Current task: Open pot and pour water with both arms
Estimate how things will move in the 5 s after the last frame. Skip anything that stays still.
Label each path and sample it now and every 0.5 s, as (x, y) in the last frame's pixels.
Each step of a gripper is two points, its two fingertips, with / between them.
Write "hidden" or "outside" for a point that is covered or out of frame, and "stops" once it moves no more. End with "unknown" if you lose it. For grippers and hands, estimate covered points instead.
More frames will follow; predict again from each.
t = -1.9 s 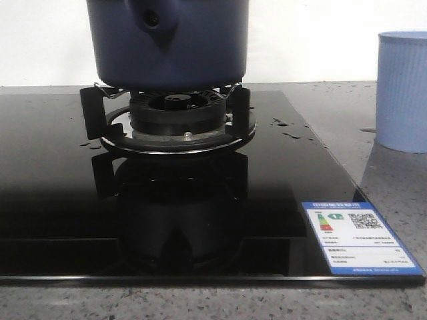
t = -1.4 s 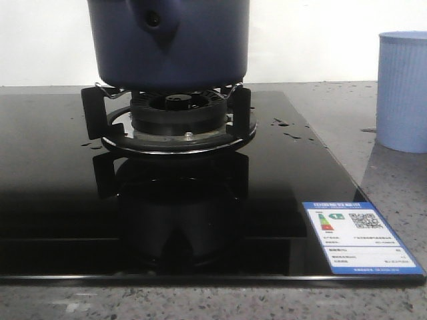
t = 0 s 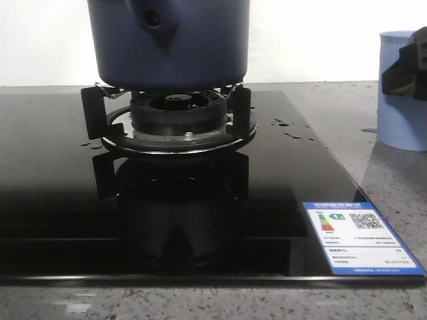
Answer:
light blue ribbed cup: (405, 91) (404, 90) (402, 88) (392, 61) (381, 23) hidden hidden hidden hidden hidden hidden
right gripper: (384, 84)/(426, 81) (368, 94)/(423, 90) (358, 96)/(421, 93) (351, 62)/(417, 61) (340, 16)/(412, 17) outside outside outside outside outside outside

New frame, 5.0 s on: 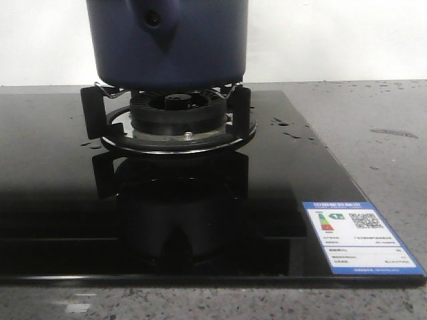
light blue ribbed cup: hidden hidden hidden hidden (420, 30) (410, 89) (408, 94) stops
right gripper: outside outside outside outside (401, 30)/(426, 28) (382, 103)/(426, 97) (373, 102)/(426, 97) outside outside outside outside

